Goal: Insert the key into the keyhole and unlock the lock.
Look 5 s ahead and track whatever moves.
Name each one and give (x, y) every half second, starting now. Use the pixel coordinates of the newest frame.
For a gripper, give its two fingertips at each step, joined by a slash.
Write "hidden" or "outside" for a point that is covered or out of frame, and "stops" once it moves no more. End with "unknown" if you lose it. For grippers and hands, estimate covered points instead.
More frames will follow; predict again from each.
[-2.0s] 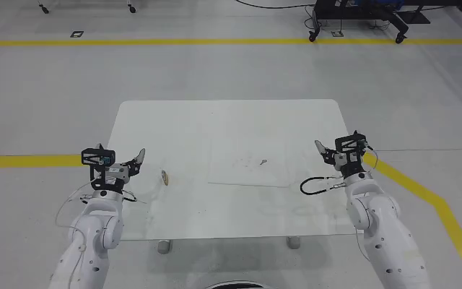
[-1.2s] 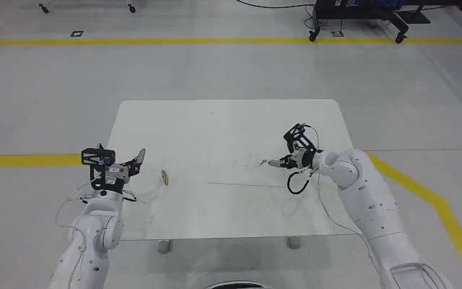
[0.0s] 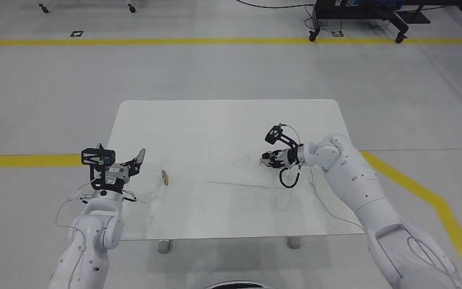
small silver key: (261, 161) (261, 159) (263, 160) (256, 160) (245, 158) (235, 155) (229, 156) (224, 158) (219, 160) stops
left gripper: (100, 144)/(144, 149) (100, 144)/(144, 149) (100, 144)/(144, 149) (100, 144)/(144, 149) (124, 147)/(158, 154) (163, 151)/(182, 164) (182, 154)/(195, 165) (197, 156)/(206, 165) (211, 158)/(217, 165) stops
right gripper: (261, 161)/(262, 158) (261, 158)/(262, 155) (263, 159)/(265, 156) (256, 159)/(258, 156) (245, 157)/(248, 154) (236, 154)/(239, 151) (230, 155)/(232, 152) (225, 157)/(227, 153) (220, 159)/(221, 155) stops

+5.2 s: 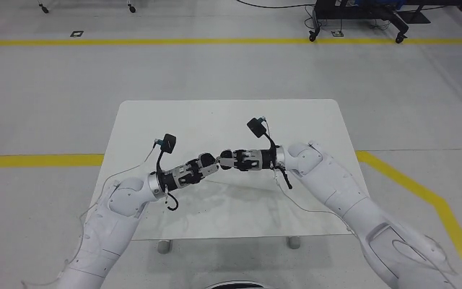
small silver key: (217, 160) (218, 161) (218, 163) (219, 163) (225, 160) (231, 157) stops
left gripper: (212, 157)/(218, 167) (212, 159)/(217, 167) (212, 160)/(216, 166) (208, 161)/(213, 167) (184, 156)/(197, 169) (161, 151)/(181, 171) (155, 160)/(176, 176) (153, 173)/(174, 181) (160, 172)/(176, 179) (167, 171)/(179, 178) (172, 171)/(180, 177)
right gripper: (219, 161)/(220, 155) (219, 163)/(220, 157) (219, 164)/(220, 158) (221, 165)/(222, 159) (227, 161)/(228, 157) (234, 157)/(235, 154) stops

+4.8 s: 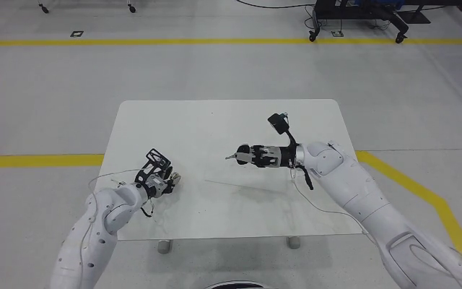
small silver key: (232, 156) (232, 156) (232, 156) (233, 150) (233, 142) (228, 140) (213, 148) (206, 149) (206, 147) (207, 144) (211, 140)
brass padlock: (173, 178) (174, 177) (176, 176) (180, 170) (185, 164) (187, 153) (196, 142) (200, 138) (201, 140) (203, 144) (208, 158)
left gripper: (171, 170)/(180, 177) (174, 172)/(179, 176) (175, 172)/(179, 174) (178, 165)/(182, 167) (182, 158)/(185, 159) (184, 148)/(186, 149) (193, 138)/(196, 137) (199, 137)/(202, 136) (203, 142)/(206, 141) (207, 149)/(209, 148) (212, 163)/(213, 163)
right gripper: (235, 156)/(237, 154) (235, 156)/(237, 154) (235, 156)/(237, 154) (236, 150)/(237, 148) (236, 142)/(238, 140) (231, 140)/(233, 138) (215, 147)/(218, 145) (209, 149)/(211, 146) (208, 146)/(211, 143) (209, 143)/(211, 140) (213, 140)/(215, 138)

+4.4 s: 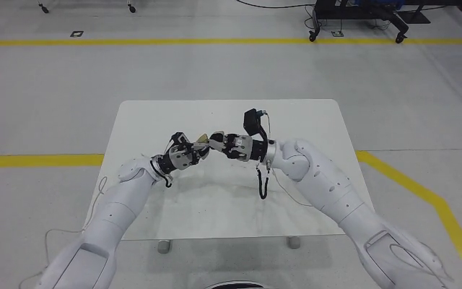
small silver key: (206, 144) (210, 141) (214, 137) (214, 139) (211, 145) (210, 152) (212, 148) (209, 153) (211, 154) (210, 152) (211, 149)
brass padlock: (202, 141) (207, 155) (212, 169) (215, 176) stops
left gripper: (206, 146)/(209, 144) (211, 160)/(212, 160) (215, 174)/(215, 175) (218, 181)/(217, 182) (216, 175)/(215, 177) (216, 175)/(215, 176) (216, 177)/(215, 178) (215, 176)/(215, 177) (213, 172)/(214, 175) stops
right gripper: (208, 144)/(210, 141) (212, 141)/(214, 138) (216, 138)/(218, 135) (216, 139)/(218, 137) (213, 145)/(216, 143) (212, 151)/(214, 149) (215, 148)/(217, 146) (211, 153)/(213, 150) (214, 153)/(216, 151) (212, 151)/(214, 149) (214, 149)/(216, 146)

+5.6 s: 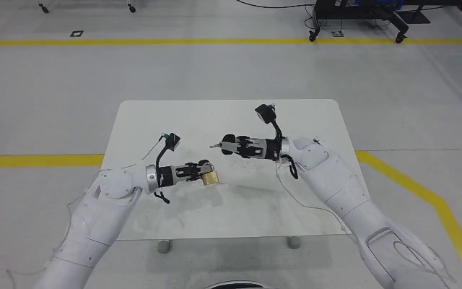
small silver key: (217, 146) (222, 146) (227, 146) (229, 150) (229, 160) (224, 171) (228, 171) (232, 165) (231, 162) stops
brass padlock: (209, 175) (209, 167) (209, 160) (211, 154) (215, 151) (221, 153) (223, 155) stops
left gripper: (211, 165)/(213, 168) (210, 161)/(213, 161) (210, 156)/(213, 154) (211, 153)/(214, 149) (215, 153)/(217, 147) (219, 157)/(222, 150) (222, 159)/(225, 152) stops
right gripper: (219, 145)/(222, 143) (224, 146)/(226, 144) (229, 147)/(231, 145) (231, 151)/(233, 149) (230, 160)/(231, 158) (225, 172)/(226, 170) (228, 171)/(229, 169) (232, 166)/(232, 163) (232, 163)/(232, 160) stops

